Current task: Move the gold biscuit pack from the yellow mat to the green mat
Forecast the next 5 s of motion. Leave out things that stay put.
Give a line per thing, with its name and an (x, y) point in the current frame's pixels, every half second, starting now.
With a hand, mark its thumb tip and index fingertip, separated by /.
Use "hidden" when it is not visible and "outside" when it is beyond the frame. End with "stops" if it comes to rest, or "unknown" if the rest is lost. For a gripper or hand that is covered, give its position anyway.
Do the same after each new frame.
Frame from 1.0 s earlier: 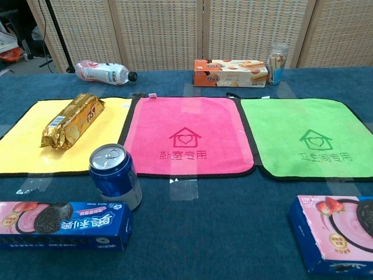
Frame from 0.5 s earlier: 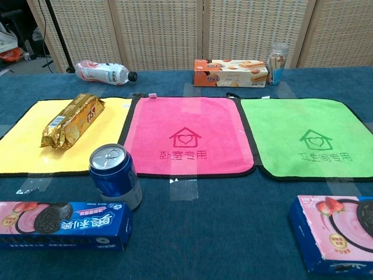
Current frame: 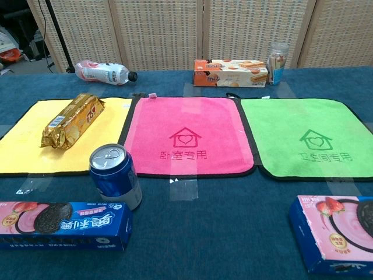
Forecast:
gold biscuit pack: (73, 121) (73, 121) (80, 121) (109, 122) (150, 124) (168, 124) (167, 126) (167, 126) (167, 126) (167, 126) (172, 127)
left robot hand: outside (19, 91)/(41, 79) (57, 100)/(73, 92) (100, 104)/(112, 97) (143, 103)/(154, 96) (147, 93)/(153, 73) (108, 74)/(105, 21) outside outside outside outside
right robot hand: outside outside outside outside outside outside outside outside (257, 74)/(217, 72) (179, 93)/(158, 103) (159, 103)/(148, 117)

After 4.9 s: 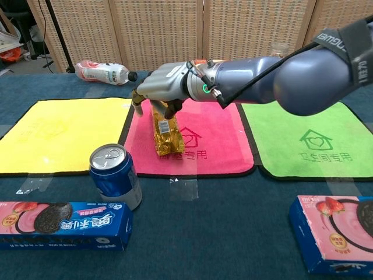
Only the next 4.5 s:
gold biscuit pack: (167, 126) (191, 129) (262, 140) (279, 147) (280, 148) (280, 148) (281, 147) (300, 141) (313, 137) (315, 136)
right robot hand: (152, 101)/(140, 115) (189, 111)/(177, 123) (262, 117)/(250, 126) (311, 119)/(298, 129) (320, 89)/(298, 110) (313, 135)/(281, 155) (295, 145)/(262, 156) (303, 124)/(273, 130) (311, 98)/(282, 105) (346, 28)/(355, 21)

